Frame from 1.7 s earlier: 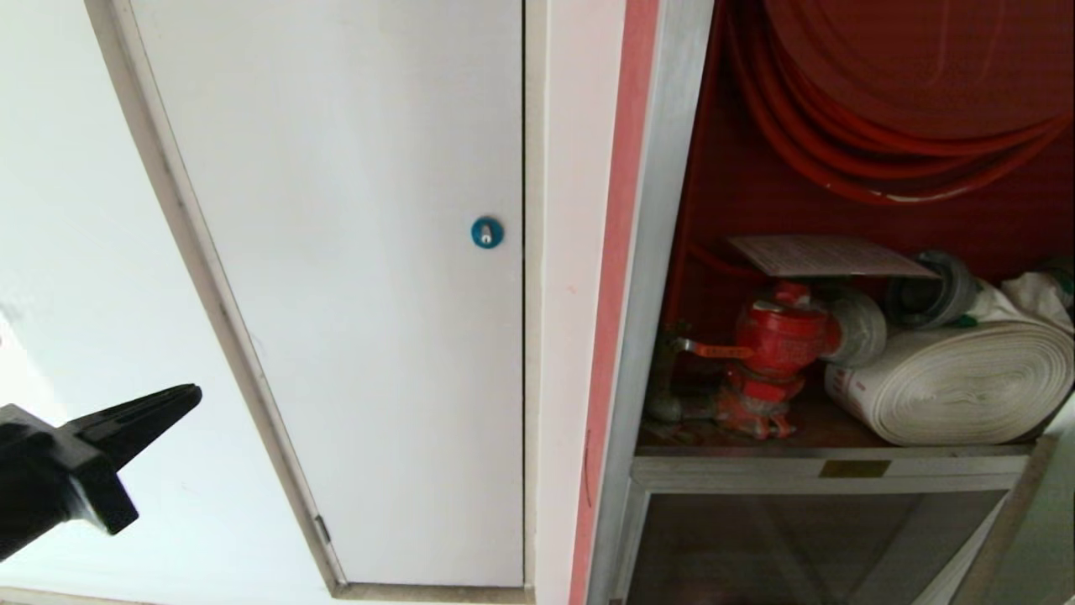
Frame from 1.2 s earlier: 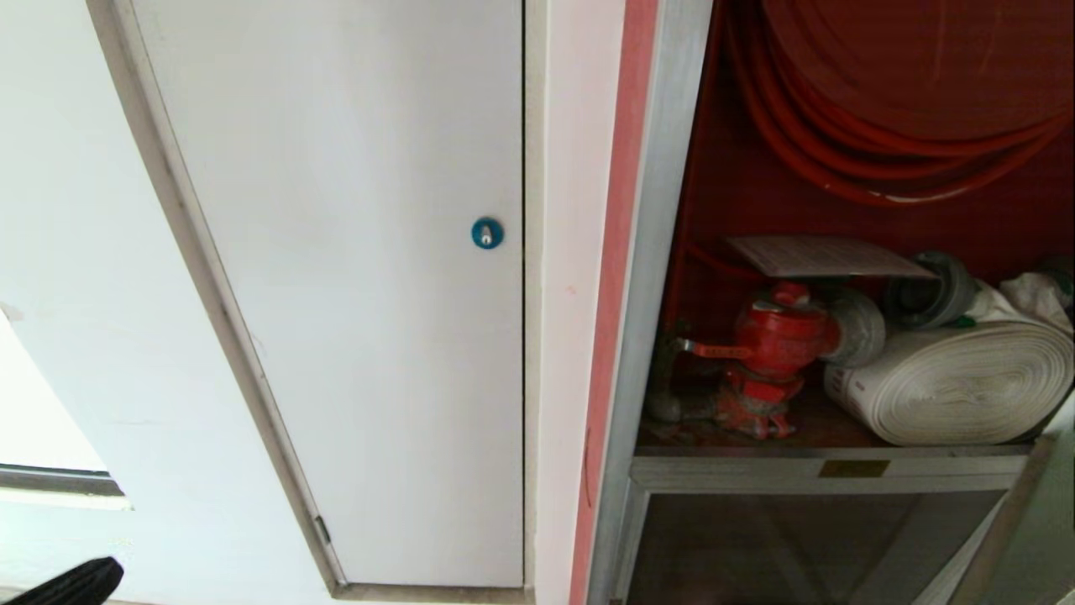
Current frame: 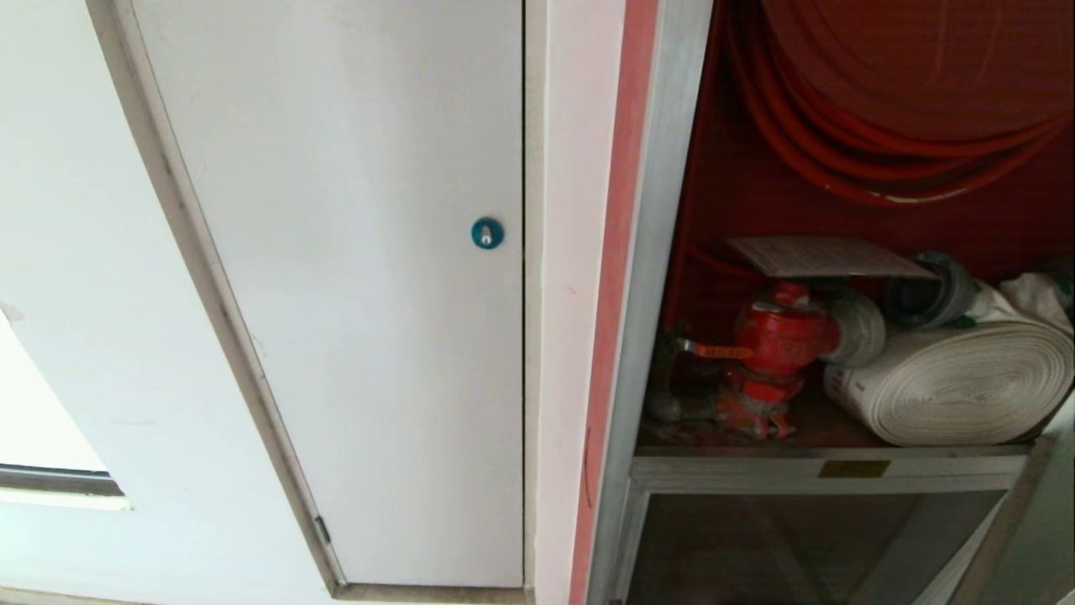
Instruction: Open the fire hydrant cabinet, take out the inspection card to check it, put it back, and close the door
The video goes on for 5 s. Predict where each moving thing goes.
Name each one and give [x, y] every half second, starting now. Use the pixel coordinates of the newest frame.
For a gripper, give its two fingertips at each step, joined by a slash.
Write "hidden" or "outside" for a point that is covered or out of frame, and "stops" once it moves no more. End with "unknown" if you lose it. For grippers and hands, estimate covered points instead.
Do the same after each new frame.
glass cabinet door with metal frame: [1035, 521] [1035, 521] [1035, 521] [1012, 488] [963, 369] [933, 252] [898, 220] stops

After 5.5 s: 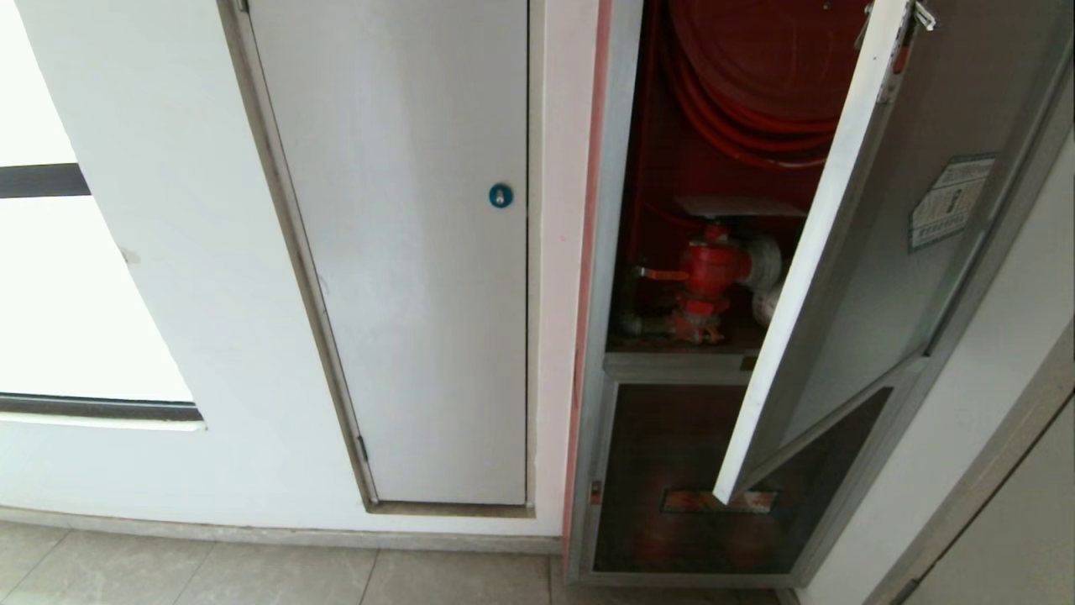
right gripper: outside outside outside [766, 279]/[769, 269] [736, 274]/[741, 264] [692, 263]/[700, 255] [700, 253]/[708, 246] [708, 242]/[716, 236] [716, 232]/[725, 227] [726, 229]/[734, 224] [744, 226]/[752, 221]

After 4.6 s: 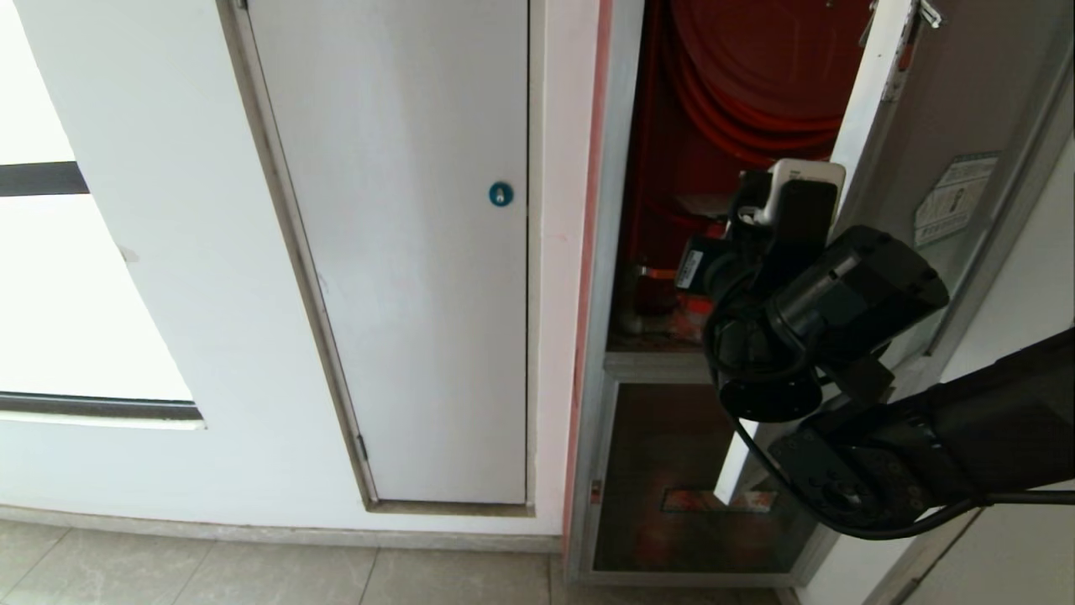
glass cabinet door with metal frame: [895, 218] [895, 218] [903, 222] [922, 231] [940, 248] [956, 280] [970, 313] [982, 335] [991, 355] [997, 362] [1004, 351]
right gripper: [727, 229]/[736, 223] [748, 225]/[756, 220] [770, 222]/[779, 217] [797, 225]/[806, 219] [832, 234]/[842, 228] [882, 242]/[892, 235] [940, 245]/[950, 237] [985, 247]/[995, 239] [1021, 259]/[1031, 249] [1056, 276]/[1066, 266] outside

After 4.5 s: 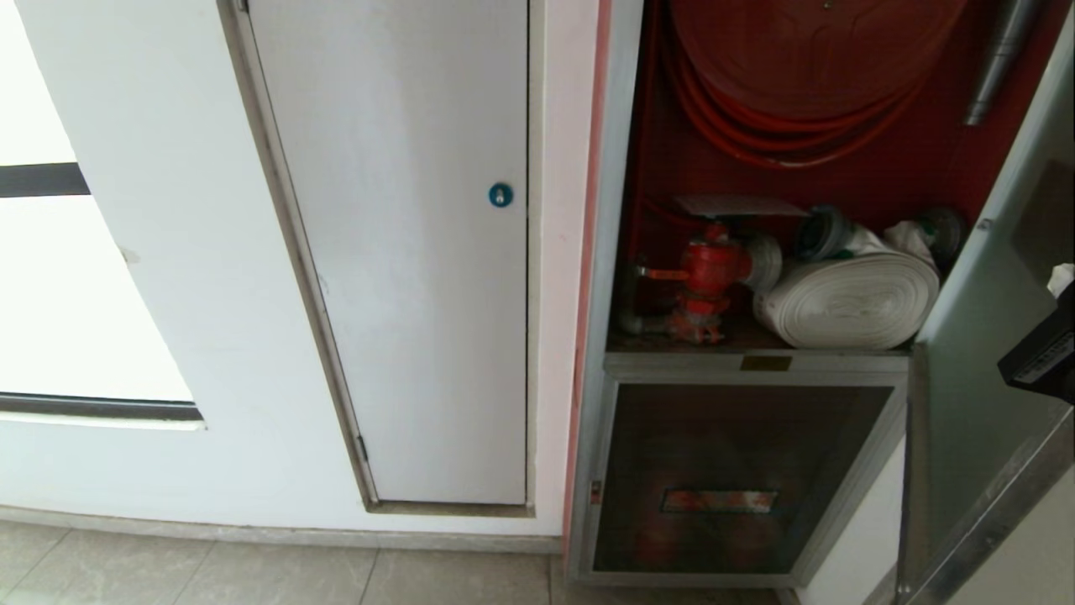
glass cabinet door with metal frame: [998, 363] [1004, 350] [1010, 338] [1016, 325] [1016, 314] [1016, 304] [1016, 293] [1016, 283] stops

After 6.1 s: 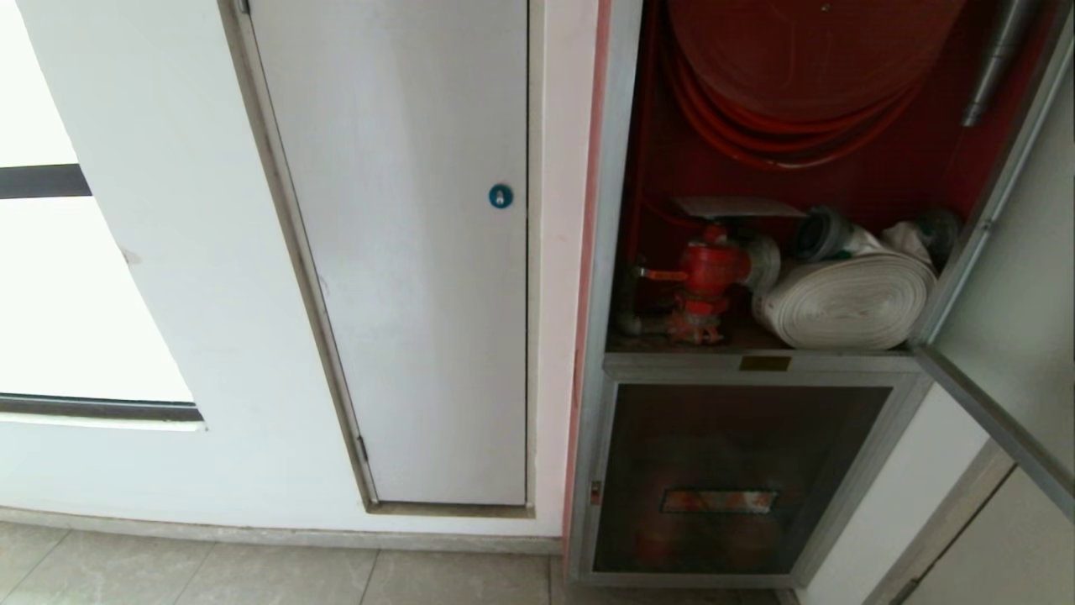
glass cabinet door with metal frame: [1016, 277] [1016, 277] [1016, 277] [1016, 277] [1016, 277] [1016, 277] [1016, 277] [1016, 277] [1016, 277] [1023, 301] [1041, 356]

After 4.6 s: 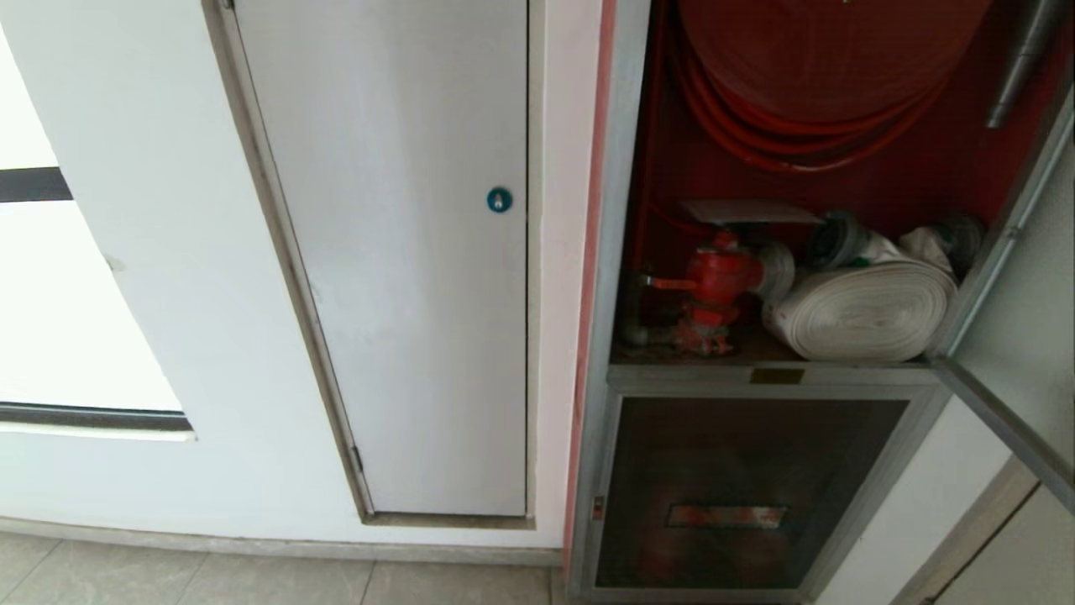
glass cabinet door with metal frame: [1025, 308] [1045, 367] [1062, 418] hidden hidden hidden hidden hidden hidden hidden hidden

